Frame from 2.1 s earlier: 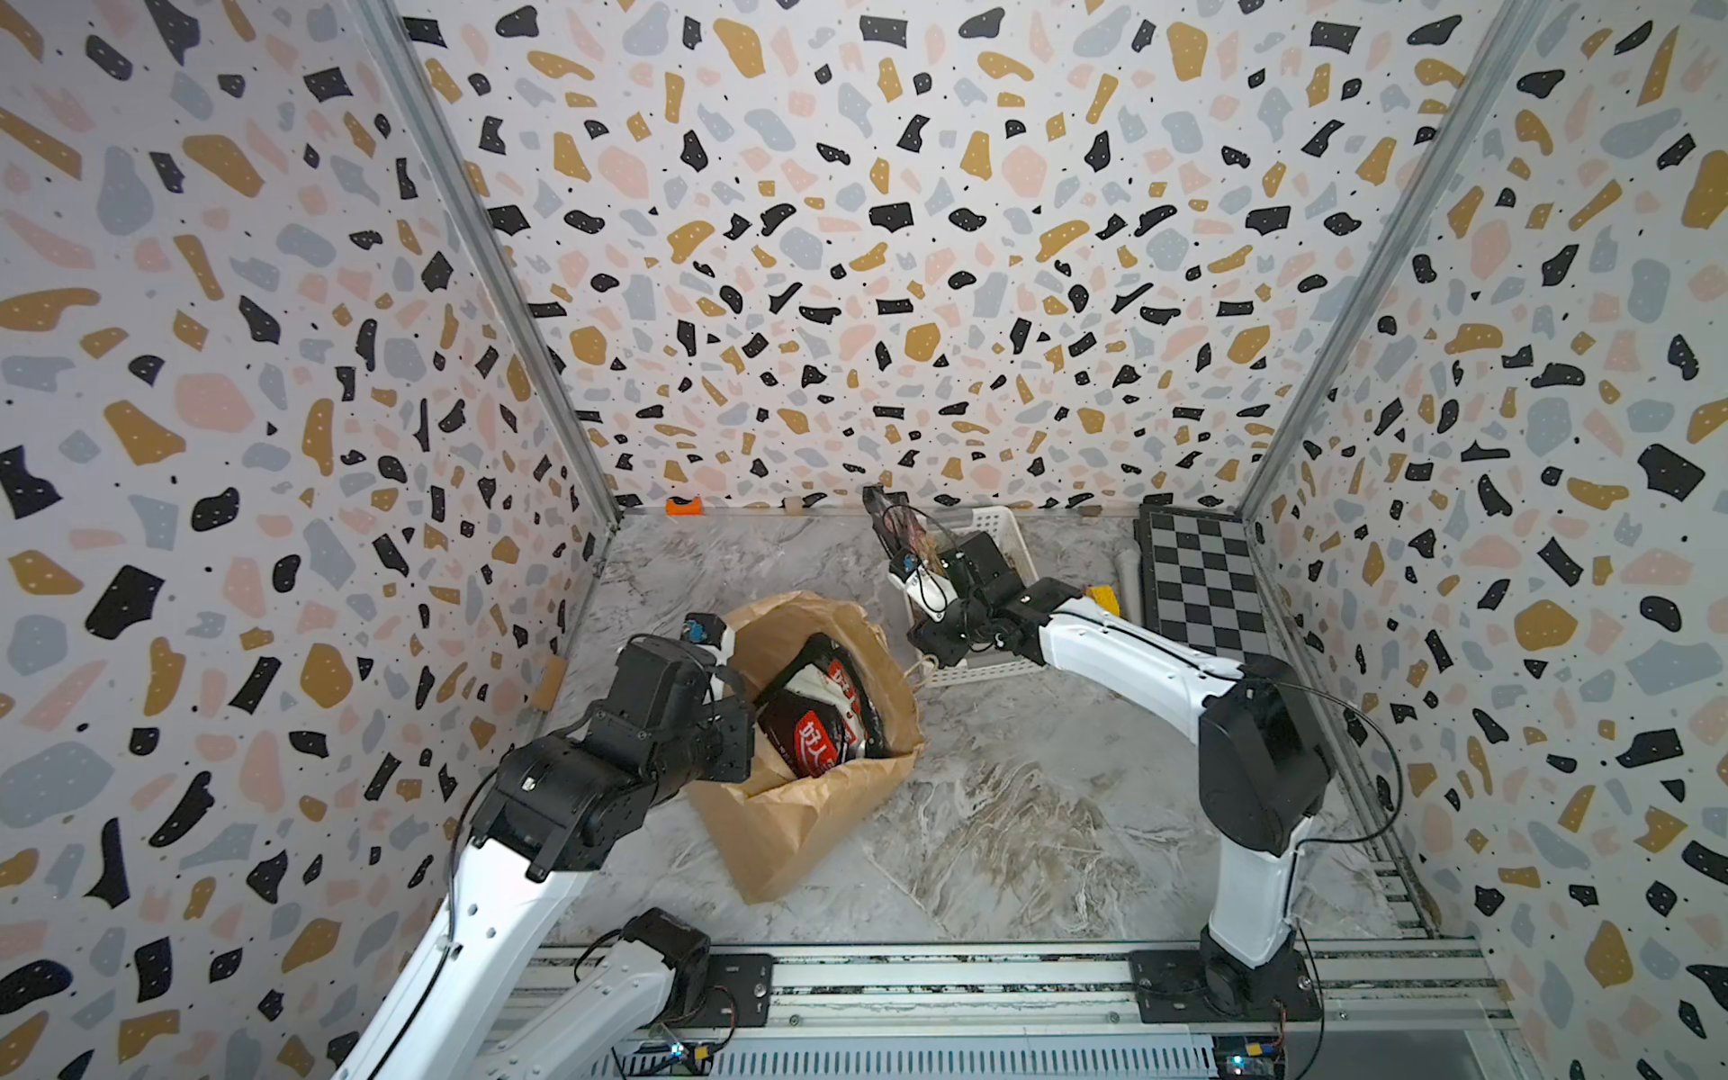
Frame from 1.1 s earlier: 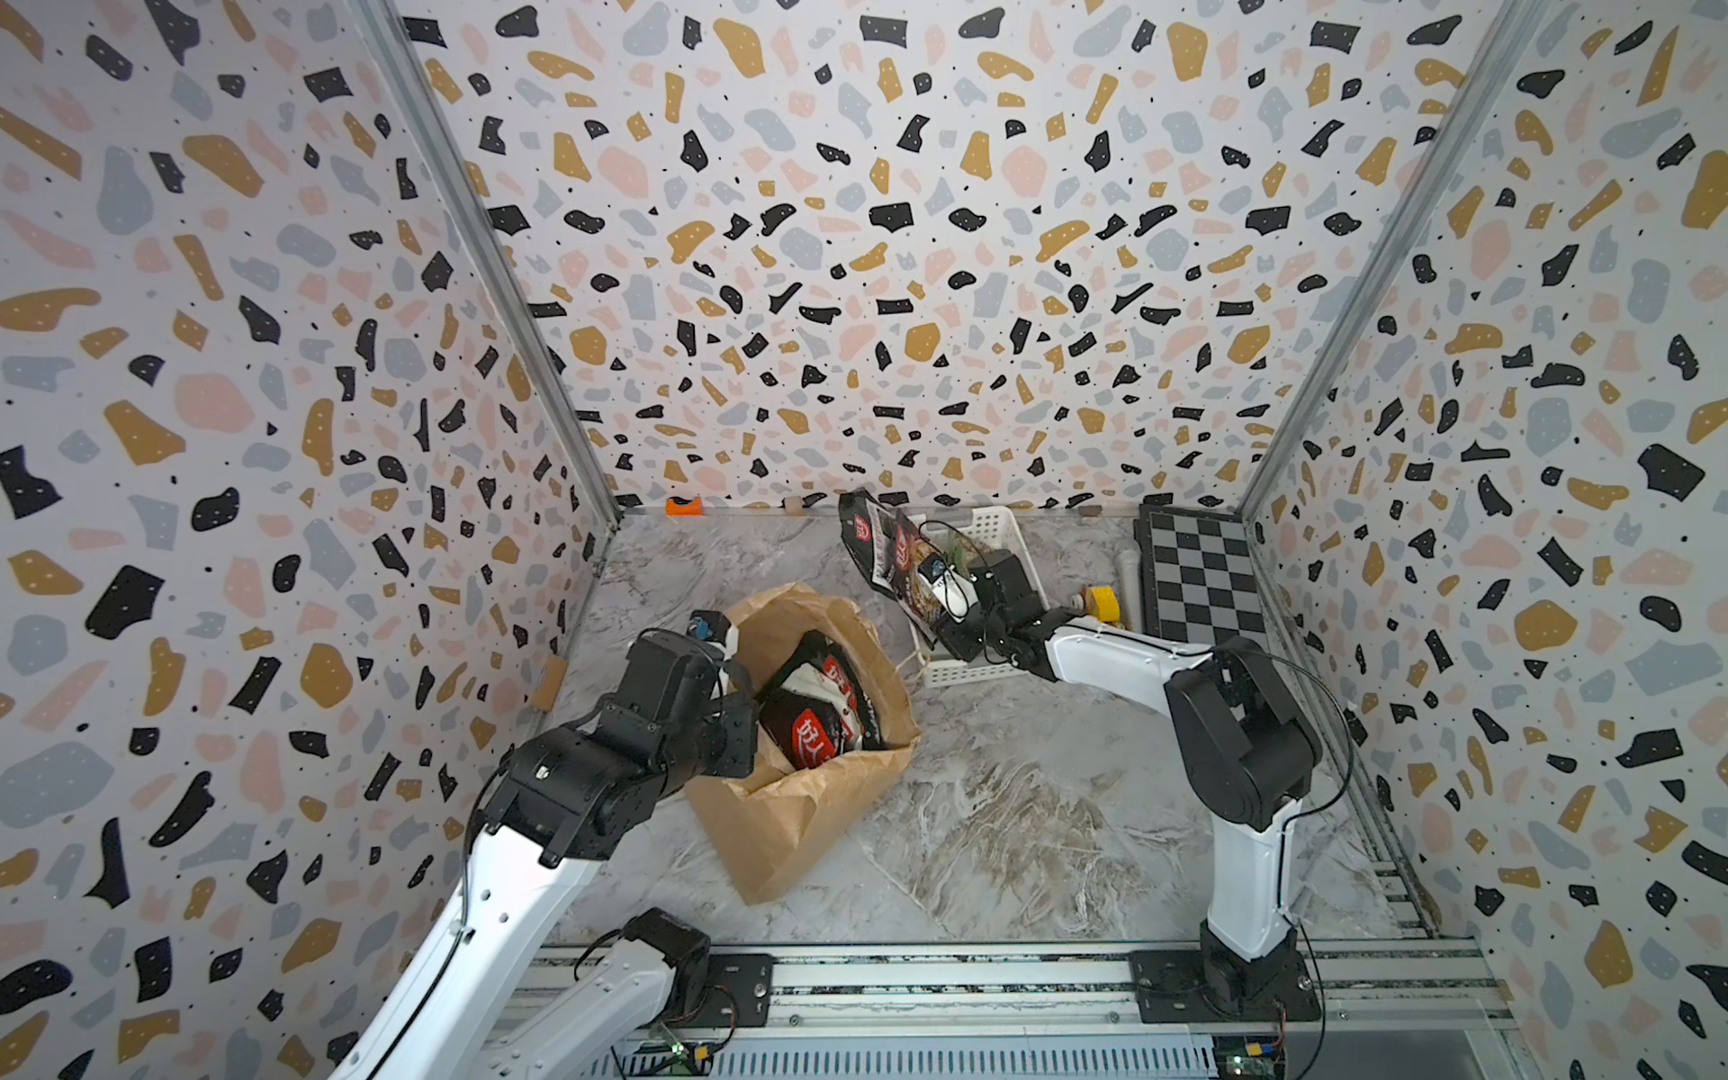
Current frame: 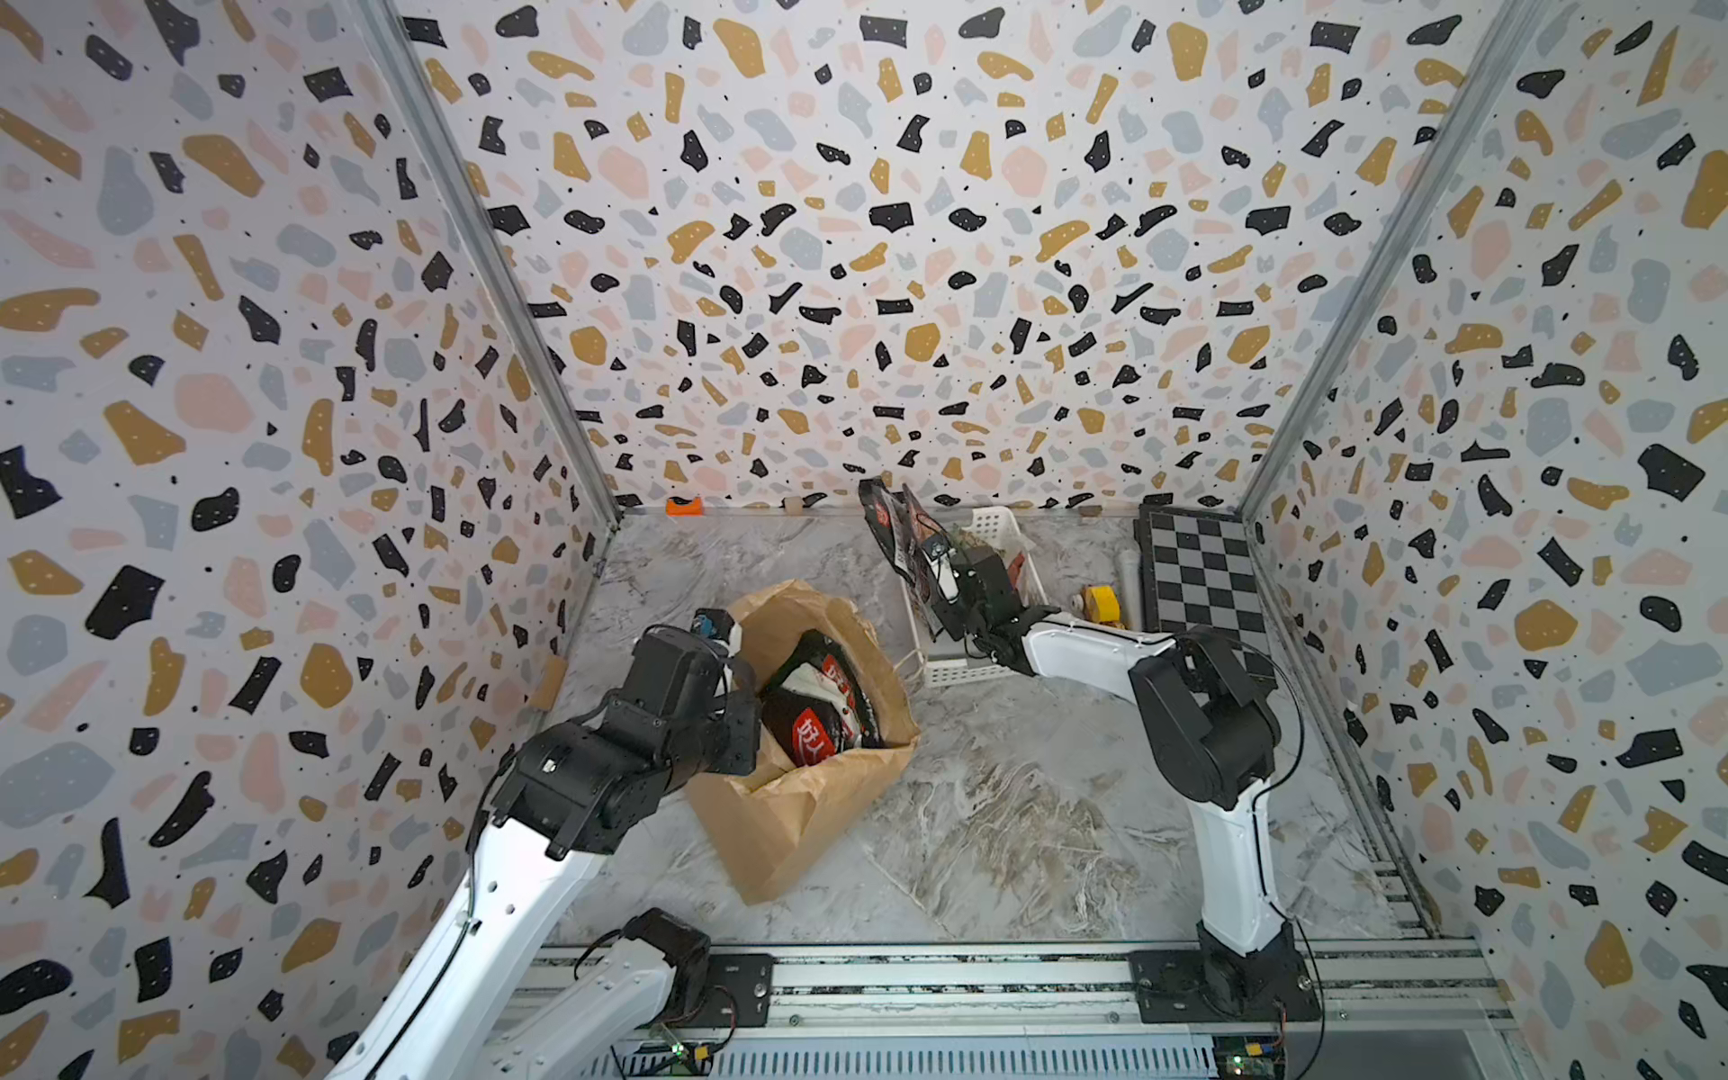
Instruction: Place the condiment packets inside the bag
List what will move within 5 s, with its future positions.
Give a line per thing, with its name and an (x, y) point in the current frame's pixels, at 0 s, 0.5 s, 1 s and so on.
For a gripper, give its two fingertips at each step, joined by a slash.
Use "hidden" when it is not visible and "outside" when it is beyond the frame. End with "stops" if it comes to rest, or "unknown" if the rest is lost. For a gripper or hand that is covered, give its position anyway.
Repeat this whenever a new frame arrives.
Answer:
brown paper bag: (802, 732) (802, 735) (802, 739) (801, 740) (799, 740) (800, 740) (815, 743) (830, 743) (789, 738) (794, 744) (837, 738)
black packet with red logo: (818, 705) (818, 707) (818, 710) (816, 714) (813, 715) hidden (852, 721) (871, 726) (828, 706) (840, 714) (895, 717)
black, purple and white packet: (910, 543) (945, 531) (909, 564) (856, 622) (839, 665) (818, 688) (812, 712) (826, 716) (786, 709) (800, 715) (857, 714)
large dark green packet: (899, 551) (910, 554) (913, 553) (913, 551) (913, 551) (913, 551) (913, 551) (912, 551) (911, 551) (937, 534) (998, 524)
robot's left gripper: (743, 716)/(743, 716) (742, 716)/(743, 716) (744, 717)/(745, 717) (742, 718)/(743, 718) (743, 718)/(744, 718) (746, 716)/(747, 716) (769, 717)/(770, 717) (751, 713)/(752, 713) (710, 731)/(710, 731) (737, 723)/(737, 723) (799, 689)/(799, 689)
robot's right gripper: (947, 586)/(954, 583) (969, 574)/(969, 574) (961, 568)/(961, 568) (873, 687)/(873, 687) (830, 727)/(830, 727) (828, 745)/(837, 731) (922, 649)/(959, 627) (913, 605)/(952, 580) (909, 583)/(921, 576) (946, 566)/(946, 566) (1019, 547)/(1019, 547)

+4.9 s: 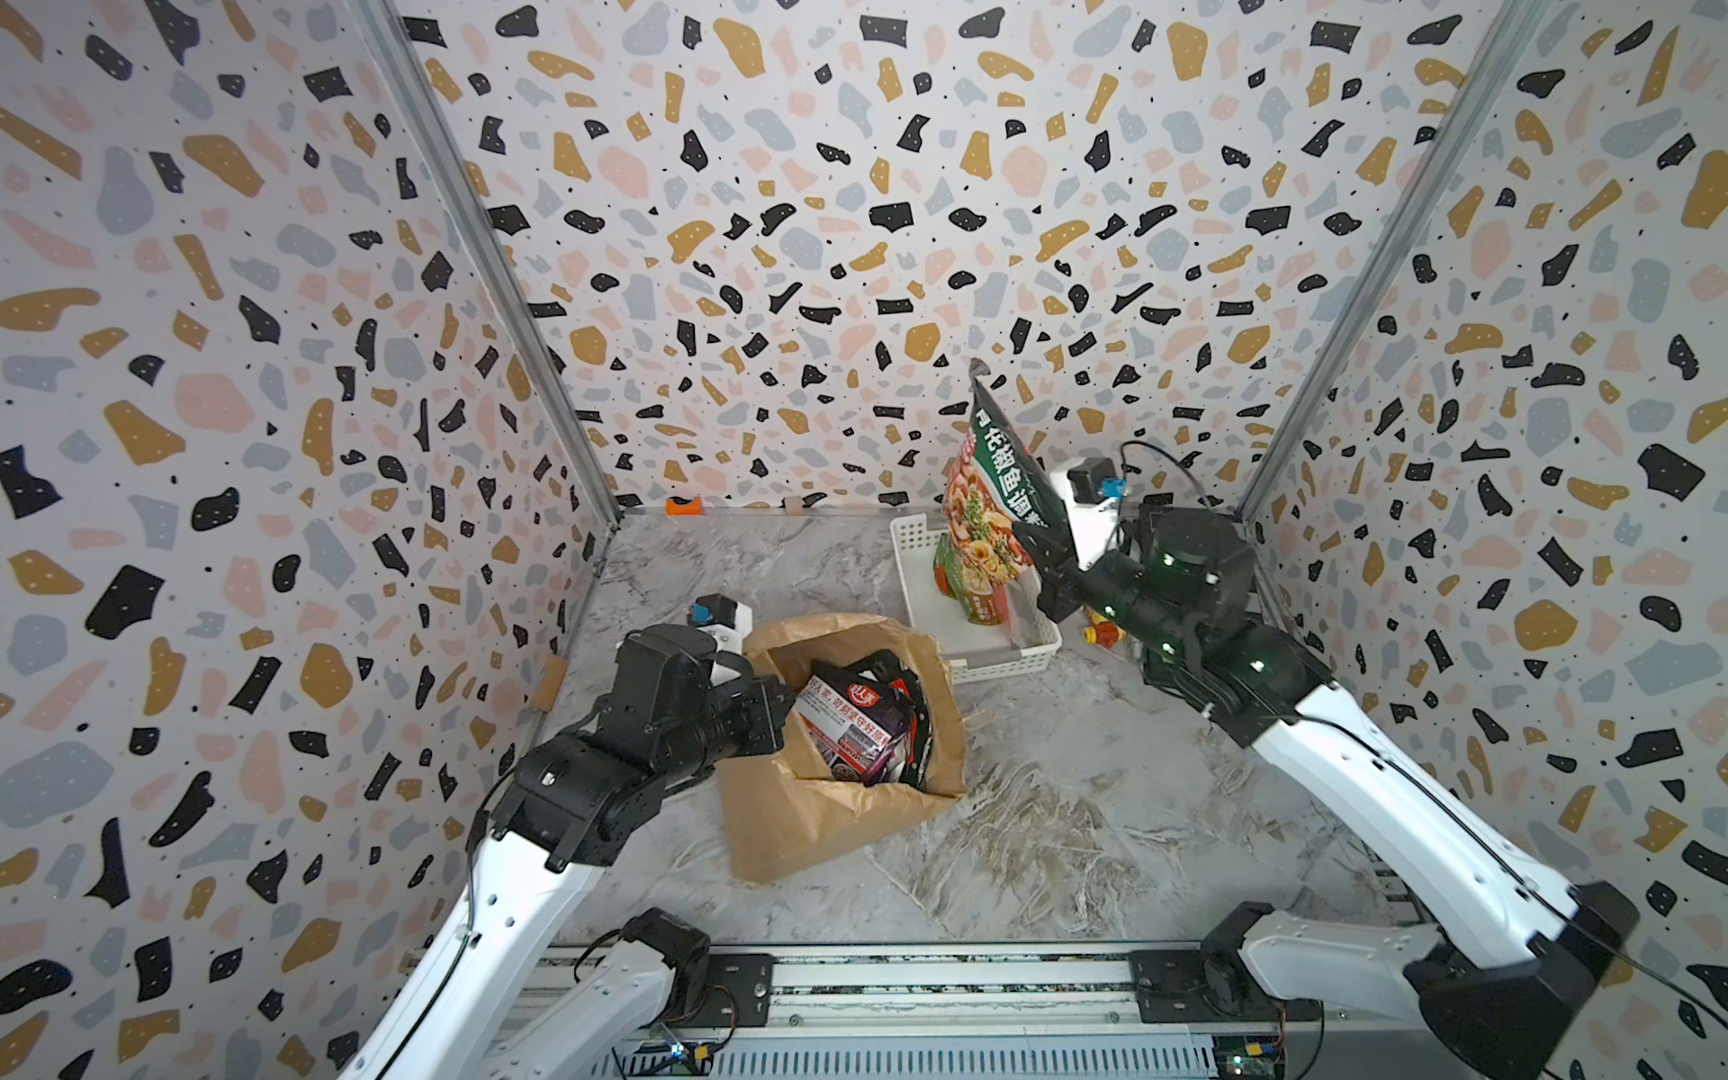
brown paper bag: (834, 742) (839, 736) (836, 737) (834, 736) (831, 732) (831, 732) (839, 724) (851, 703) (851, 686) stops
black packet with red logo: (891, 724) hidden hidden (902, 724) hidden hidden hidden hidden hidden (907, 653) (909, 653)
large dark green packet: (996, 494) (956, 619) (892, 700) (860, 673) (842, 688) (849, 692) (865, 686) (869, 681) (861, 670) (874, 663) (882, 659)
robot's left gripper: (793, 695)/(794, 695) (801, 686)/(802, 686) (803, 694)/(804, 694) (793, 689)/(793, 689) (786, 684)/(787, 684) (785, 684)/(786, 684) (788, 688)/(788, 688) (783, 684)/(783, 684) (764, 683)/(765, 682) (759, 677)/(785, 670) (776, 665)/(799, 658)
robot's right gripper: (1012, 527)/(1012, 527) (962, 692)/(962, 692) (904, 714)/(904, 714) (869, 699)/(869, 699) (837, 735)/(838, 732) (894, 732)/(919, 692) (928, 676)/(956, 661) (934, 663)/(934, 663) (921, 643)/(921, 643) (932, 626)/(959, 614) (995, 570)/(1035, 564)

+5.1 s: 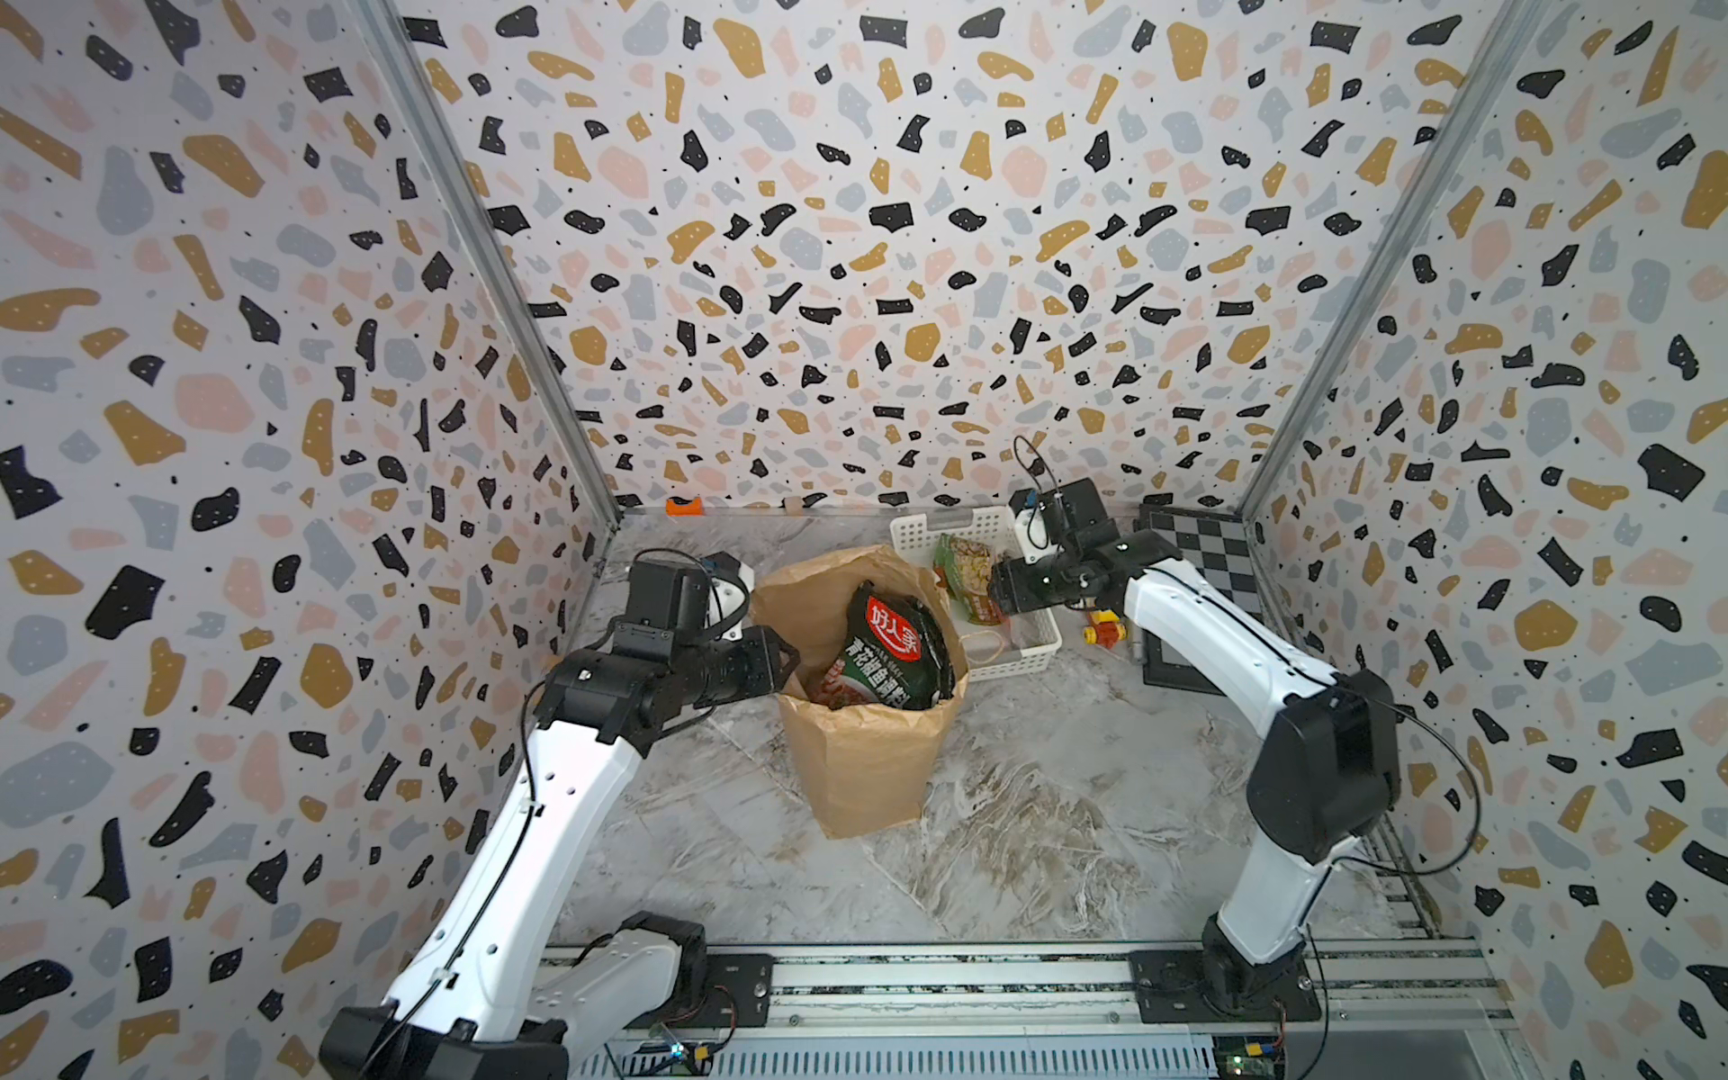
small red packet: (994, 599) (1007, 599) (956, 596) (895, 622) (844, 672) (818, 683) (801, 692) (779, 700) stops
small light green packet: (967, 575) (967, 575) hidden hidden hidden hidden hidden (961, 572) (961, 568) (977, 536) (989, 505)
robot's left gripper: (782, 662)/(799, 657) (787, 670)/(788, 670) (788, 671)/(788, 671) (790, 672)/(790, 671) (790, 672)/(791, 672) (789, 673)/(789, 673) (762, 686)/(763, 686) (742, 698)/(742, 698) (741, 701)/(742, 701) (725, 701)/(749, 697) (689, 709)/(745, 700)
robot's right gripper: (982, 590)/(1021, 583) (1018, 596)/(1018, 596) (1007, 526)/(1007, 526) (879, 617)/(879, 617) (826, 684)/(826, 684) (848, 674)/(871, 650) (1002, 535)/(1053, 520) (946, 613)/(980, 599) (942, 592)/(969, 581) (965, 594)/(965, 594) (1004, 519)/(1004, 519)

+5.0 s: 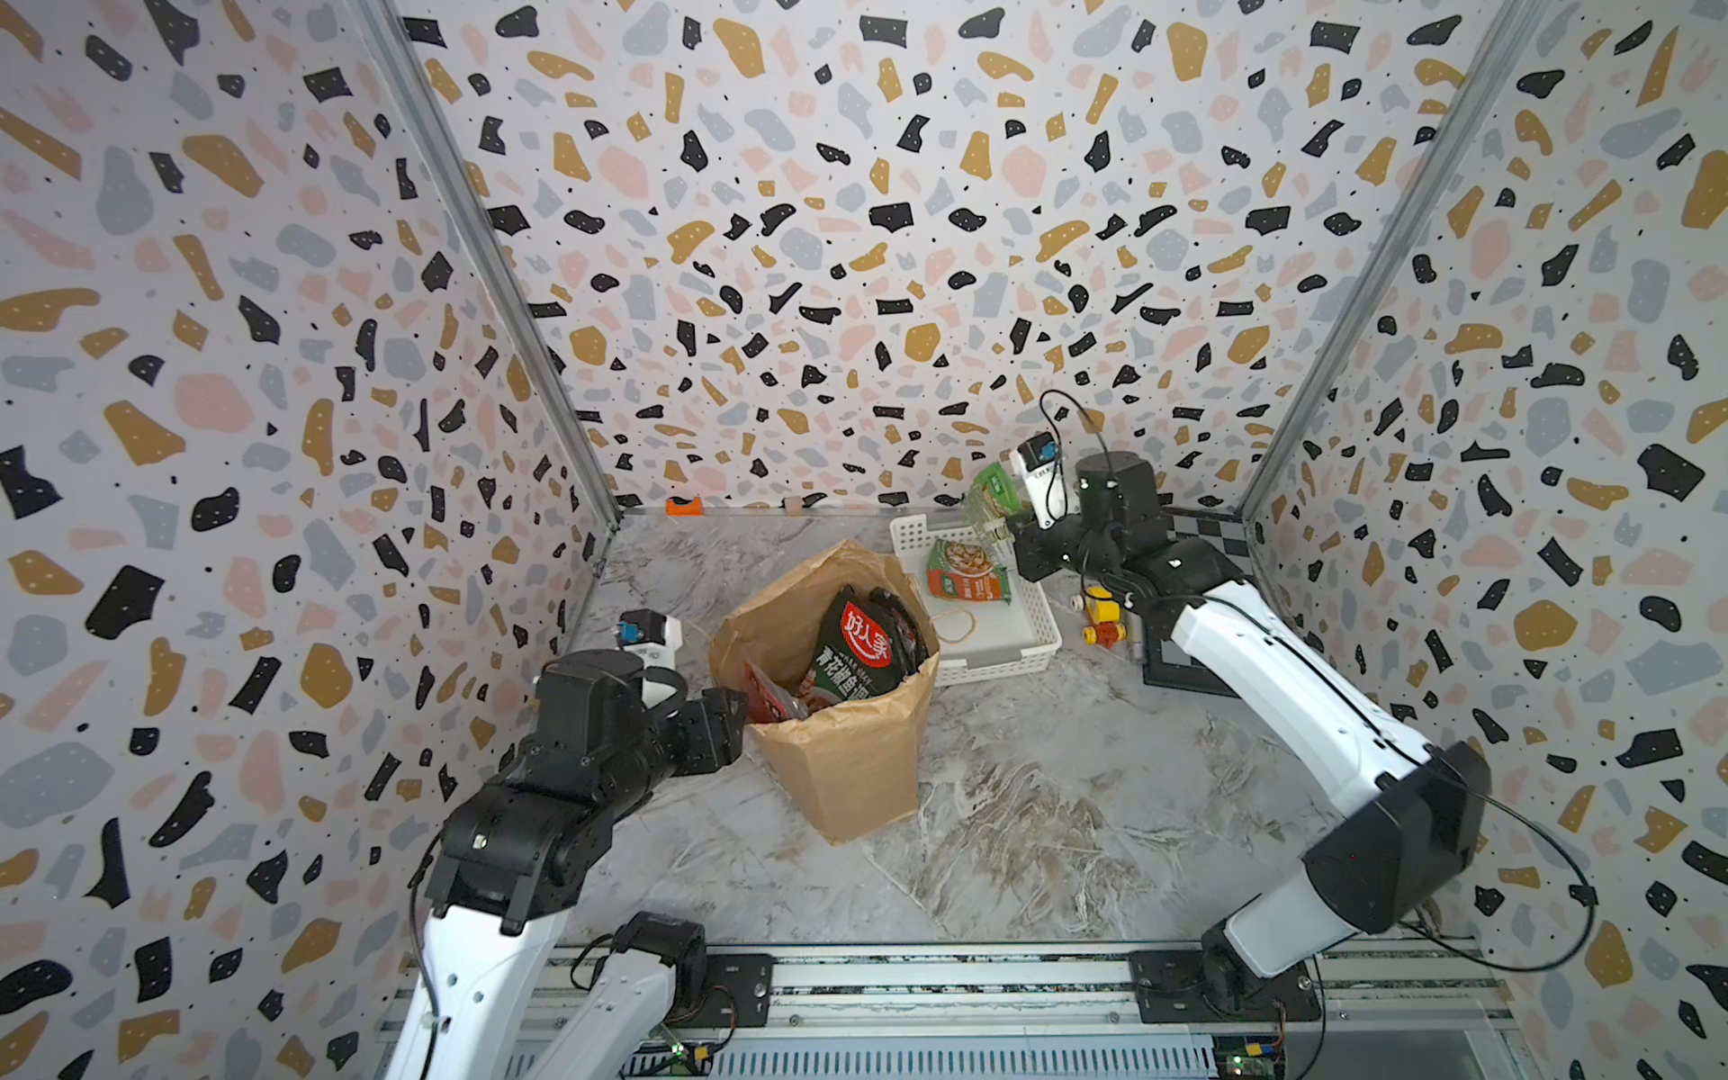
small light green packet: (996, 499) (891, 577) (815, 644) (803, 679) stops
small green and orange packet: (967, 570) hidden hidden (967, 570) hidden (964, 571) (957, 574) (956, 579) (985, 602) (984, 573) (910, 568)
robot's left gripper: (693, 707)/(746, 699) (649, 727)/(725, 714) (637, 732)/(721, 717) (638, 737)/(723, 721) (634, 733)/(721, 717) (641, 721)/(727, 706) (650, 720)/(734, 705) (647, 721)/(732, 706) (639, 732)/(725, 717) (641, 744)/(727, 731) (644, 748)/(729, 736)
robot's right gripper: (1003, 521)/(1003, 521) (930, 549)/(930, 549) (828, 670)/(828, 670) (810, 709)/(824, 693) (951, 568)/(994, 540) (935, 578)/(977, 566) (900, 591)/(945, 573) (916, 590)/(942, 580) (948, 608)/(948, 608) (994, 535)/(994, 535) (936, 524)/(936, 524)

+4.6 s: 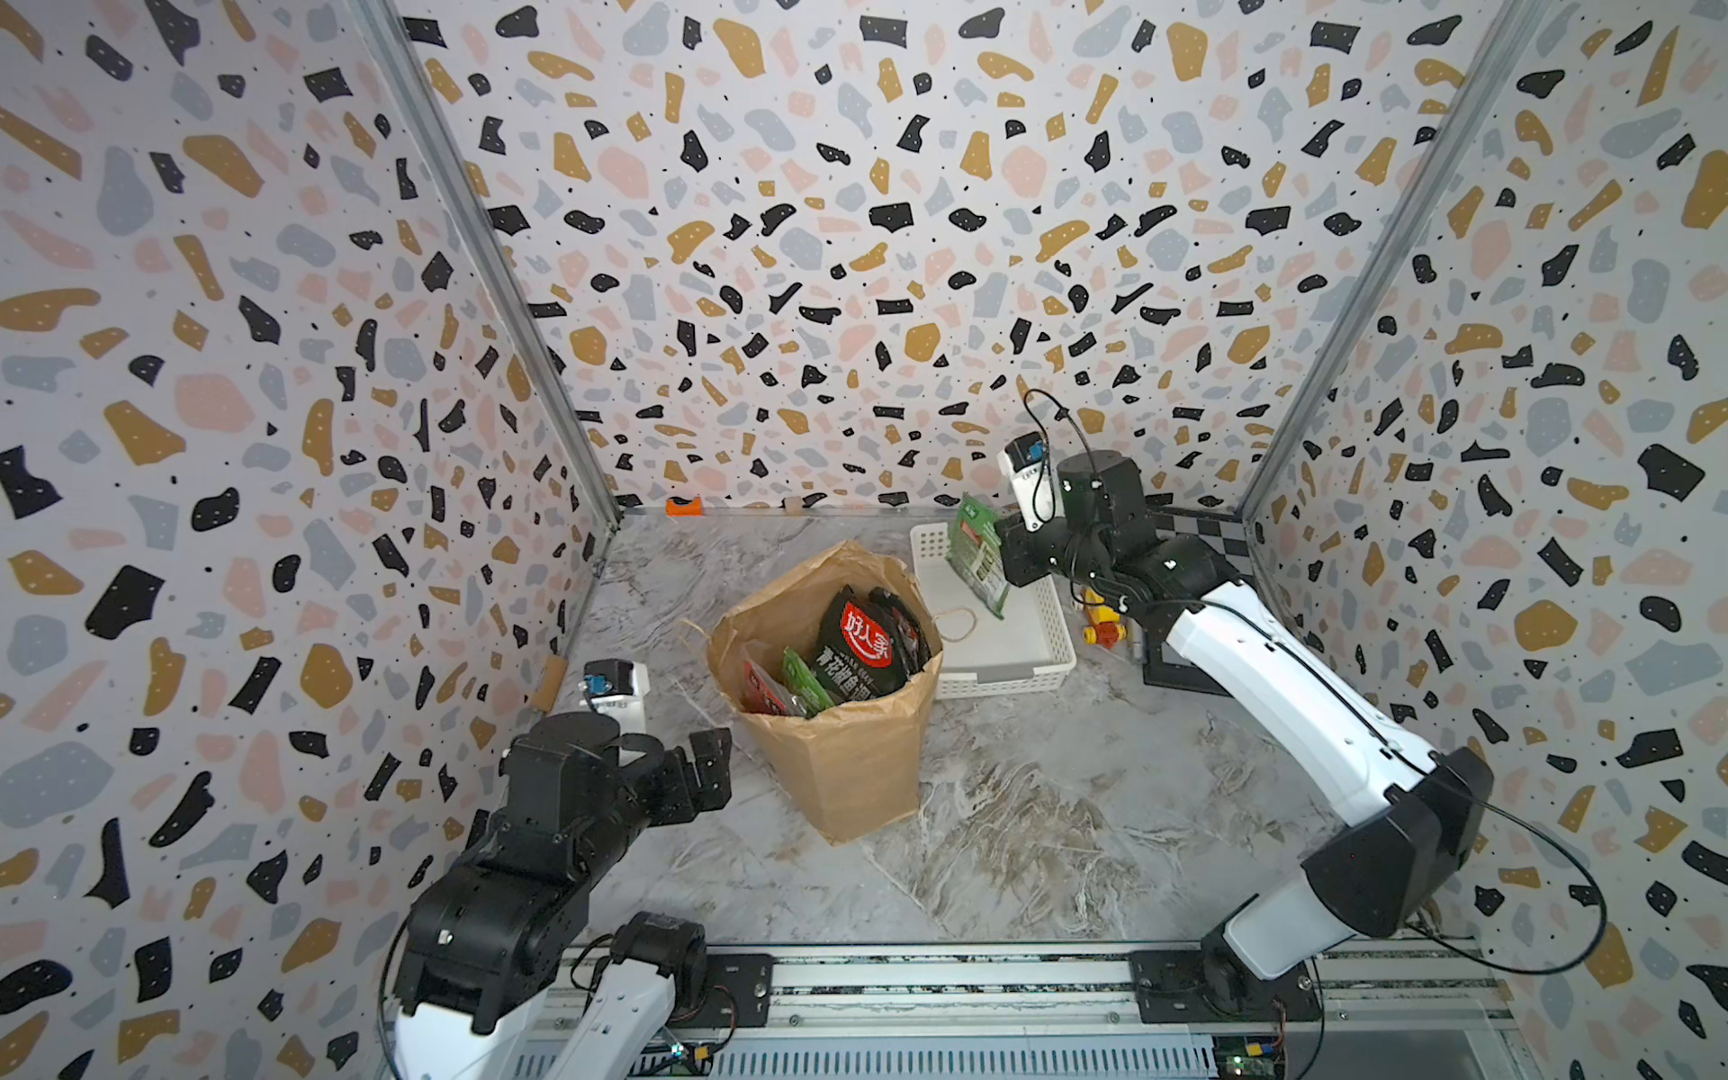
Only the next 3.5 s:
small green and orange packet: (975, 553) (887, 573) (833, 621) (830, 660) (821, 658) (792, 661) stops
robot's left gripper: (642, 747)/(727, 734) (643, 748)/(728, 736) (631, 748)/(718, 734) (596, 706)/(683, 675) (563, 731)/(642, 682) (633, 721)/(706, 702) (680, 696)/(748, 694) (680, 676)/(748, 672)
robot's right gripper: (991, 526)/(991, 526) (908, 532)/(908, 532) (838, 614)/(838, 614) (834, 664)/(840, 657) (946, 593)/(1013, 541) (1151, 694)/(1223, 701) (1130, 685)/(1197, 684) (1135, 658)/(1201, 659)

